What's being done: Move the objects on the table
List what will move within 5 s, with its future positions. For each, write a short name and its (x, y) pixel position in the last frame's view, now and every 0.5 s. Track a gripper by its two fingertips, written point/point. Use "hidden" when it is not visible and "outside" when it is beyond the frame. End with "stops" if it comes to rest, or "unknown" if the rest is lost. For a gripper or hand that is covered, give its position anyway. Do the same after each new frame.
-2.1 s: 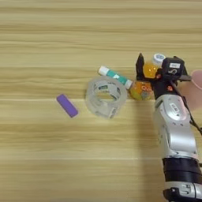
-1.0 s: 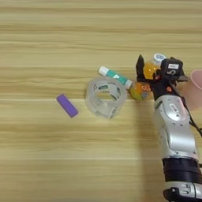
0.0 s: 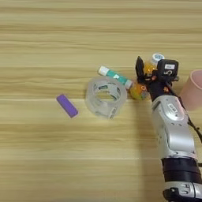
orange juice bottle: (148, 78) (146, 78) (141, 61) (135, 44) (104, 42) (80, 55) (71, 57) (70, 61) (70, 64) (69, 66) (70, 67)
black robot gripper: (139, 56)/(164, 60) (136, 57)/(162, 60) (129, 40)/(155, 41) (121, 24)/(148, 23) (87, 25)/(113, 21) (64, 39)/(87, 32) (56, 41)/(80, 34) (55, 45)/(79, 38) (54, 49)/(78, 42) (53, 52)/(78, 45) (52, 54)/(77, 44)

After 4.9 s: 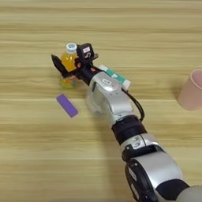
green and white glue stick: (114, 77) (114, 77) (114, 77) (114, 77) (114, 77) (114, 77) (114, 77) (115, 76) (121, 71) (122, 69) (121, 68)
clear tape roll: (106, 97) (106, 97) (106, 97) (106, 97) (106, 97) (108, 97) (112, 98) (123, 96) (132, 97) (141, 101) (143, 102)
black robot gripper: (51, 54)/(77, 45) (54, 54)/(78, 44) (60, 56)/(85, 46) (73, 65)/(100, 55) (83, 80)/(110, 71) (86, 80)/(113, 68) (100, 85)/(128, 74) (118, 84)/(148, 74) (131, 86)/(162, 75) (147, 88)/(180, 77) (150, 90)/(183, 80)

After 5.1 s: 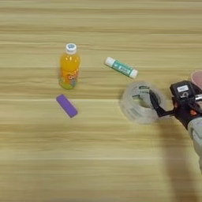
green and white glue stick: (121, 68) (121, 69) (119, 70) (118, 72) (117, 73) stops
purple rectangular eraser: (67, 106) (67, 106) (67, 106) (67, 106) (67, 106) (67, 106) (67, 106) (67, 106) (70, 103) (83, 95) (96, 86)
black robot gripper: (150, 90)/(183, 80) (138, 80)/(170, 70) (115, 75)/(145, 61) (91, 83)/(118, 67) (74, 96)/(99, 81) (57, 109)/(80, 94) (58, 110)/(79, 97) (60, 108)/(72, 100) (64, 105)/(72, 100) (77, 96)/(86, 91) (90, 87)/(99, 83)

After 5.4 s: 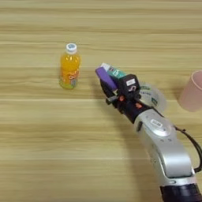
clear tape roll: (143, 103) (143, 103) (143, 103) (143, 103) (143, 103) (143, 103) (143, 103) (140, 102) (133, 100) (132, 99) (132, 99)
purple rectangular eraser: (106, 79) (142, 74) (156, 80) (165, 88) (173, 96) (173, 103) (170, 107) stops
black robot gripper: (100, 80)/(110, 76) (136, 73)/(147, 71) (150, 79)/(161, 77) (158, 87)/(170, 86) (167, 96)/(178, 95) (166, 103)/(177, 102) (164, 107)/(175, 106) (159, 105)/(180, 101) (155, 91)/(186, 88) (155, 78)/(190, 75) (170, 69)/(196, 66)

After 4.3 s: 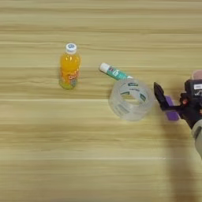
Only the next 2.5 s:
black robot gripper: (155, 82)/(189, 80) (156, 73)/(191, 68) (190, 64)/(200, 63) (189, 69)/(200, 68) (189, 73)/(200, 72) (188, 78)/(200, 77)

